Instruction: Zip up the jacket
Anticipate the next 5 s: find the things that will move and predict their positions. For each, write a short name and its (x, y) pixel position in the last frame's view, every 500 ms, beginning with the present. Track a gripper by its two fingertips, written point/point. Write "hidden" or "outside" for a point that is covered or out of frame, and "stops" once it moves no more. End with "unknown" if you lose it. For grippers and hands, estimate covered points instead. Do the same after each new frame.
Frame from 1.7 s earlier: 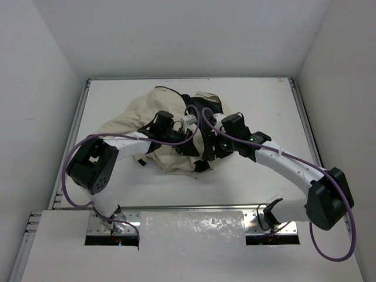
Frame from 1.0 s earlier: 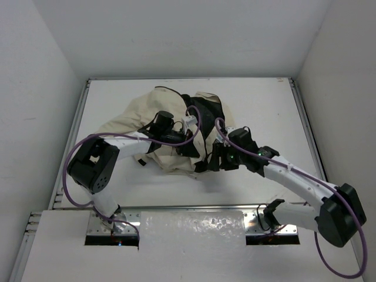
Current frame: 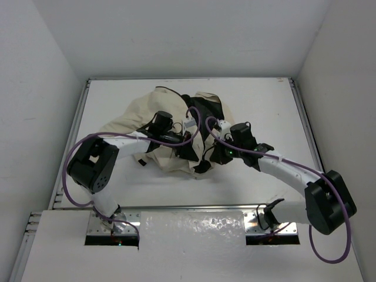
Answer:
robot's left gripper: (199, 160)/(199, 160) (197, 157)/(198, 157) (194, 150)/(195, 150) (194, 150)/(195, 149) (194, 149)/(195, 149) (194, 149)/(195, 149) (194, 150)/(195, 150) (194, 150)/(195, 150) (194, 150)/(195, 150) (192, 150)/(193, 150) (192, 153)/(193, 153)
robot's right gripper: (210, 158)/(210, 158) (208, 151)/(209, 151) (210, 145)/(213, 143) (201, 137)/(209, 133) (199, 157)/(203, 156) (200, 161)/(205, 160) (197, 156)/(202, 155) (196, 154)/(200, 153) (200, 157)/(201, 157) (198, 152)/(198, 151) (200, 139)/(201, 139)

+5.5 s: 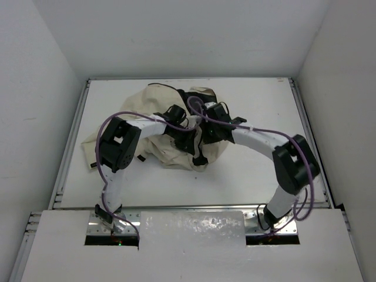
robot's right gripper: (204, 140)/(208, 139) (195, 158)/(198, 156) (200, 158)/(200, 158) (207, 157)/(207, 157) (201, 160)/(201, 160) (198, 158)/(198, 158) (197, 149)/(197, 149) (196, 138)/(199, 137) (195, 149)/(200, 144) (197, 145)/(197, 145) (196, 145)/(197, 144)

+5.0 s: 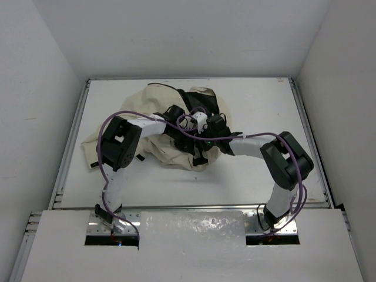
robot's left gripper: (194, 154)/(195, 155) (192, 153)/(196, 154) (183, 148)/(190, 152) (185, 151)/(195, 152) (193, 153)/(194, 153) (191, 151)/(193, 152) (183, 137)/(186, 145) (189, 140)/(193, 149) (194, 143)/(198, 152) stops
robot's right gripper: (196, 145)/(197, 144) (196, 144)/(196, 144) (195, 138)/(195, 138) (194, 141)/(194, 141) (195, 140)/(195, 140) (198, 135)/(198, 135) (195, 134)/(196, 134) stops

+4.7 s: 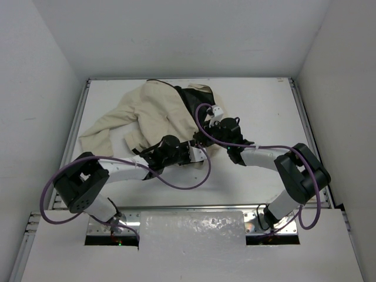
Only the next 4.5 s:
beige jacket with black zipper: (163, 122) (163, 122) (162, 124) (167, 130) (182, 135) (198, 136) (205, 135) (210, 138) (211, 144) (211, 144)
robot's left gripper: (194, 146)/(196, 154) (196, 145)/(197, 151) (195, 147)/(195, 149) (185, 163)/(185, 165) (167, 176)/(166, 178) (154, 181)/(153, 183) (151, 180)/(150, 182) (152, 156)/(149, 180) (148, 132)/(163, 150) (122, 136)/(144, 135)
robot's right gripper: (194, 135)/(194, 135) (193, 135)/(194, 135) (198, 135)/(198, 135) (204, 125)/(204, 125) (224, 96)/(224, 96) (252, 86)/(252, 86) (276, 82)/(276, 82) (279, 80)/(293, 76) (278, 91)/(302, 91) (290, 149)/(309, 159)

